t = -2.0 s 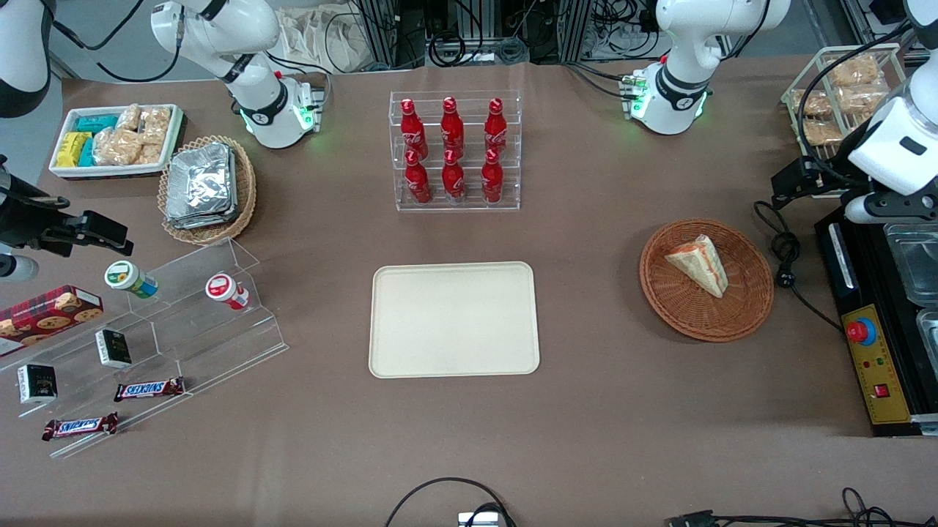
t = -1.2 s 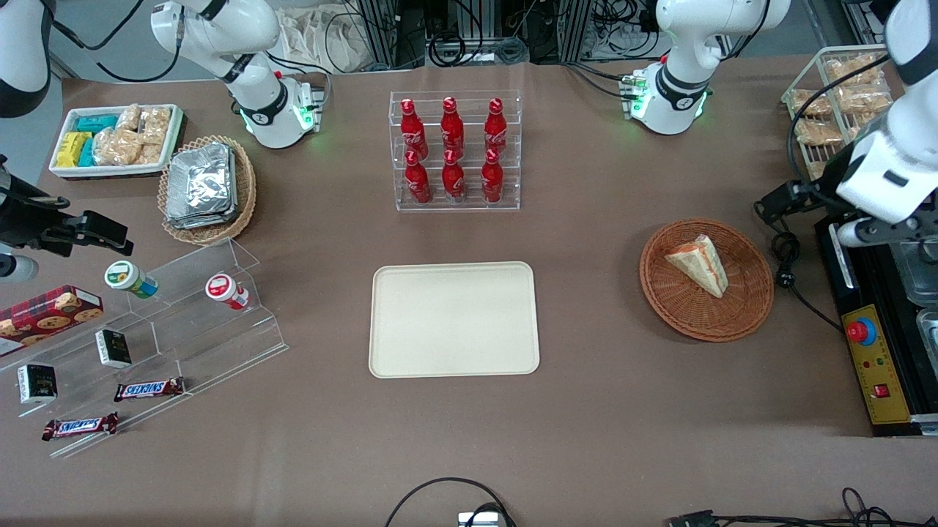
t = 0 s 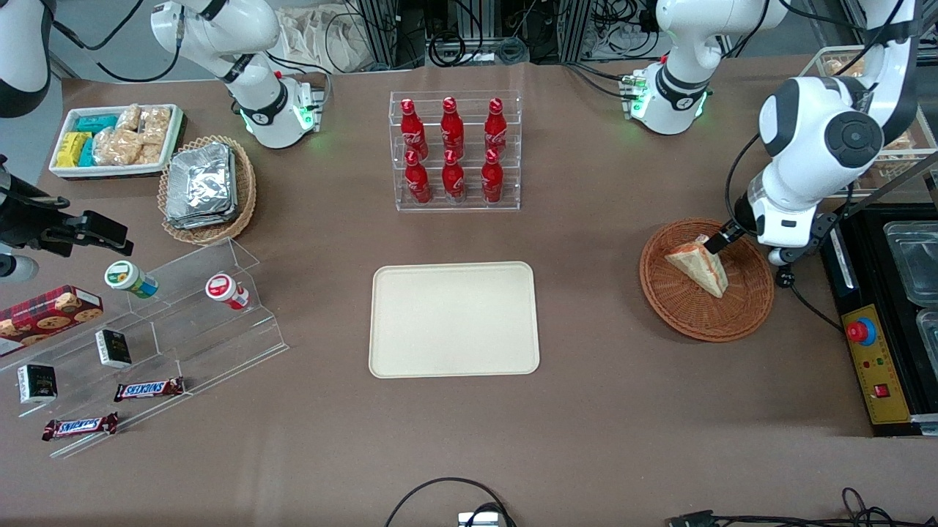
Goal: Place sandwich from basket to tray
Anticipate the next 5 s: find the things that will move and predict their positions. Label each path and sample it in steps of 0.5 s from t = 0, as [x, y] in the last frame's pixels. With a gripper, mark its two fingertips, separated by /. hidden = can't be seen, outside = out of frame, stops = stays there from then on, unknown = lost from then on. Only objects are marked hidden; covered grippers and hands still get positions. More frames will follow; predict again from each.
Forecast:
triangular sandwich: [701, 265] [701, 265] [701, 265] [701, 265] [701, 265] [702, 263] [723, 259] [726, 269] [688, 278] [648, 289] [604, 300]
gripper: [710, 248]/[740, 223] [702, 254]/[726, 227] [694, 264]/[716, 237] [688, 268]/[708, 241] [691, 263]/[700, 251] [695, 257]/[702, 249] [717, 247]/[727, 241] [721, 252]/[735, 248] [686, 256]/[701, 254] [647, 266]/[662, 266] [602, 274]/[618, 274]

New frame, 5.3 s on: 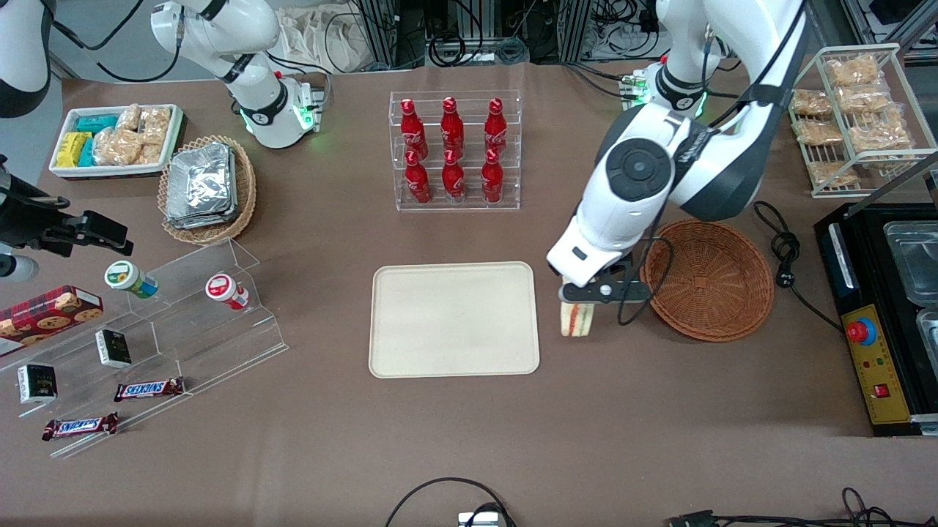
triangular sandwich: [577, 307] [535, 314] [516, 318] [502, 312] stops
gripper: [574, 277]/[589, 277] [529, 286]/[543, 286] [510, 298]/[523, 296] [497, 293]/[509, 292] [489, 293]/[515, 291] [482, 298]/[521, 295] [532, 322]/[576, 310] [621, 335]/[667, 314] [694, 323]/[747, 304] [769, 278]/[831, 267] [796, 221]/[860, 213]

